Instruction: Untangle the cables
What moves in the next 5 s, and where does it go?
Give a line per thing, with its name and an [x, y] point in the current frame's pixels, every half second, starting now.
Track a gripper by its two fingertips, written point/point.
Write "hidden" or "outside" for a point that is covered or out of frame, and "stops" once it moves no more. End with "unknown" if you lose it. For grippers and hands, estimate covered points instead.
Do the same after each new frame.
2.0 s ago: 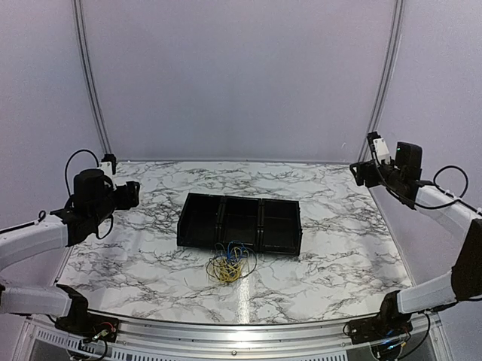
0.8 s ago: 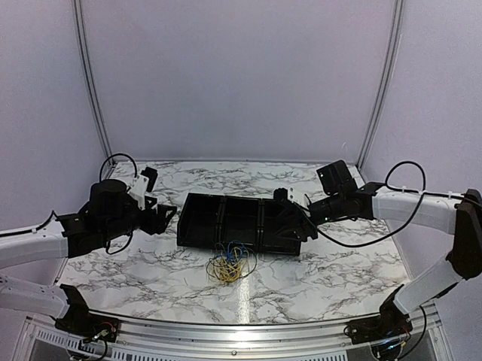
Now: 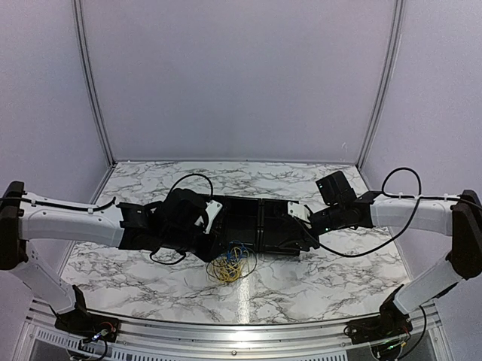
tangled cable bundle: [229, 263] [229, 263] [229, 263] [230, 264] [231, 265] [231, 265] [231, 265] [231, 265] [233, 267] [241, 272] [239, 271]
dark grey cable: [234, 262] [234, 262] [235, 262] [238, 258] [240, 242] [235, 242] [233, 241] [233, 236] [242, 220] [286, 129] [298, 129]
yellow cable: [227, 269] [227, 269] [227, 269] [228, 269] [230, 270] [230, 270] [230, 270] [230, 270] [232, 272] [239, 277] [237, 276]
yellow cable: [227, 271] [227, 271] [227, 271] [228, 271] [230, 272] [230, 272] [230, 272] [230, 272] [232, 274] [240, 279] [238, 278]
robot's left gripper: [223, 244]/[229, 248] [224, 248]/[233, 253] [231, 251]/[236, 253] [233, 251]/[233, 251] [232, 216]/[232, 216] [228, 216]/[228, 216] [225, 216]/[225, 216] [219, 223]/[232, 231] [229, 250]/[239, 257] [235, 259]/[243, 264] [234, 250]/[245, 256]
robot's right gripper: [279, 246]/[279, 231] [279, 246]/[279, 231] [280, 247]/[280, 231] [280, 247]/[280, 231] [278, 244]/[278, 226] [262, 213]/[257, 187] [246, 232]/[242, 219] [240, 214]/[240, 214] [246, 203]/[246, 203] [303, 89]/[303, 89] [314, 92]/[314, 91]

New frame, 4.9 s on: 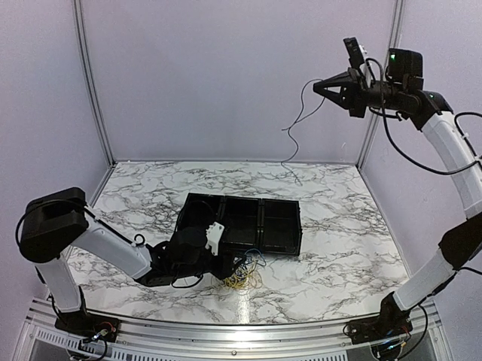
dark grey cable: [299, 125] [295, 160] [294, 188] [286, 217] [282, 226] [281, 229] stops
robot's left gripper: [235, 252]/[245, 258] [221, 223]/[233, 229] [210, 218]/[224, 224] [209, 220]/[223, 225] [211, 223]/[225, 228] [212, 225]/[226, 230] [212, 242]/[226, 249] [227, 259]/[239, 265] [224, 269]/[232, 275] [226, 268]/[230, 270] [230, 266]/[230, 266]
robot's right gripper: [315, 88]/[315, 88] [313, 130]/[313, 130] [306, 162]/[306, 162] [290, 200]/[290, 200] [286, 208]/[286, 208] [290, 198]/[298, 187] [299, 221]/[302, 210] [294, 240]/[295, 230] stops

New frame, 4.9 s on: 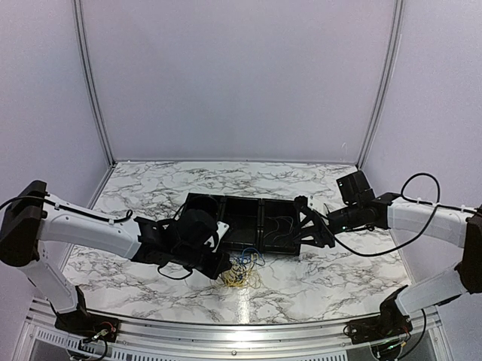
tangled cable bundle: [238, 271] [238, 271] [238, 271] [240, 269] [242, 271] [239, 272] [240, 271] [254, 272] [258, 280] stops
yellow cable: [234, 275] [234, 275] [234, 275] [237, 267] [239, 258] [235, 256] [237, 252] [251, 246] [264, 172] [263, 142] [263, 178]
yellow cable: [236, 277] [236, 277] [236, 277] [238, 274] [240, 273] [238, 272] [239, 271] [255, 271] [257, 281] stops
robot's left gripper: [230, 266]/[230, 266] [223, 244]/[233, 248] [226, 265]/[232, 267] [231, 263]/[231, 263] [228, 238]/[229, 238] [224, 232]/[224, 232] [219, 236]/[229, 241] [248, 254]/[251, 256] [257, 264]/[258, 264] [258, 266]/[260, 266] [236, 245]/[242, 248]
robot's right gripper: [294, 241]/[295, 231] [292, 239]/[293, 229] [292, 241]/[292, 231] [292, 241]/[292, 231] [274, 224]/[272, 207] [239, 240]/[234, 223] [236, 227]/[236, 226] [238, 215]/[238, 215] [267, 98]/[267, 98] [269, 77]/[269, 77] [263, 138]/[263, 137]

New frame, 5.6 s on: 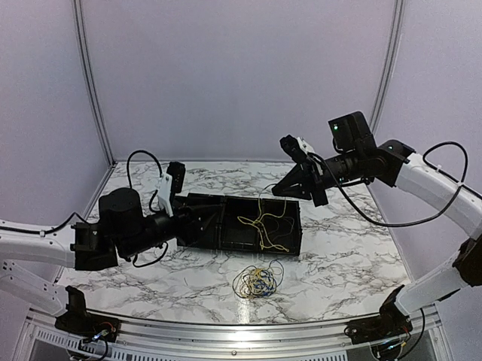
yellow cable: [264, 223] [261, 225] [251, 214] [197, 179] [197, 197] [212, 206] [203, 213] [210, 208] [211, 212] [209, 216] [207, 219]
robot's left gripper: [208, 202]/[221, 210] [254, 206]/[265, 217] [235, 193]/[235, 193] [180, 165]/[180, 165] [183, 185]/[183, 185] [202, 197]/[202, 197] [191, 208]/[191, 208] [208, 201]/[209, 201] [211, 210]/[211, 210] [206, 218]/[206, 218] [204, 216]/[211, 216]
robot's right gripper: [274, 192]/[274, 192] [273, 194]/[273, 194] [275, 212]/[275, 205] [290, 220]/[293, 211] [300, 217]/[304, 209] stops

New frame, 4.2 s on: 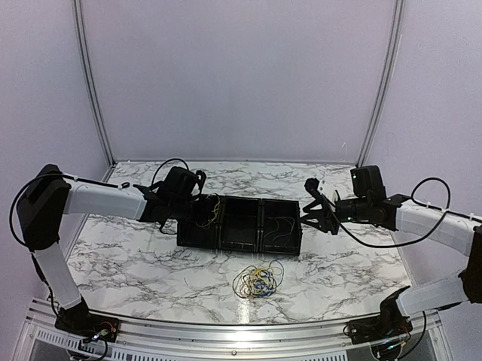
yellow cable: [257, 281] [257, 281] [257, 281] [257, 281] [257, 281] [257, 281] [256, 281] [256, 279] [258, 274] [262, 265] [269, 238]
robot's left gripper: [209, 212]/[209, 212] [205, 221]/[205, 221] [197, 211]/[209, 212] [188, 200]/[200, 202] [248, 242]/[257, 253] [262, 258]/[269, 268] [269, 264]/[271, 267] [265, 267]/[265, 268] [271, 250]/[271, 250] [268, 253]/[273, 258] [274, 262]/[277, 263]
robot's right gripper: [301, 219]/[304, 210] [301, 220]/[304, 211] [301, 220]/[304, 211] [301, 222]/[304, 212] [300, 225]/[302, 216] [300, 226]/[303, 217] [301, 224]/[303, 214] [292, 251]/[291, 234] [283, 264]/[280, 248] [274, 248]/[274, 248] [282, 228]/[282, 227]

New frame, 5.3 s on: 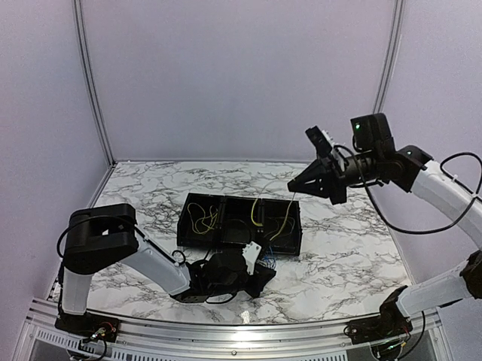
yellow cable: [272, 215] [284, 160] [283, 201] [280, 227] [279, 233] [277, 238] [268, 234] [251, 216] [236, 216] [221, 215] [209, 216]
robot's left gripper: [272, 272]/[274, 274] [263, 279]/[264, 280] [259, 236]/[269, 245] [262, 218]/[276, 228] [267, 228]/[279, 236] [266, 223]/[276, 230] [273, 224]/[274, 224] [230, 176]/[231, 176] [196, 167]/[196, 167] [199, 191]/[199, 191] [200, 211]/[200, 211]
robot's right gripper: [289, 188]/[289, 187] [322, 105]/[322, 104] [301, 175]/[301, 174] [294, 211]/[294, 211] [289, 220]/[289, 220] [289, 223]/[289, 223] [291, 225]/[289, 217] [314, 225]/[315, 216] [315, 219]/[317, 210] stops

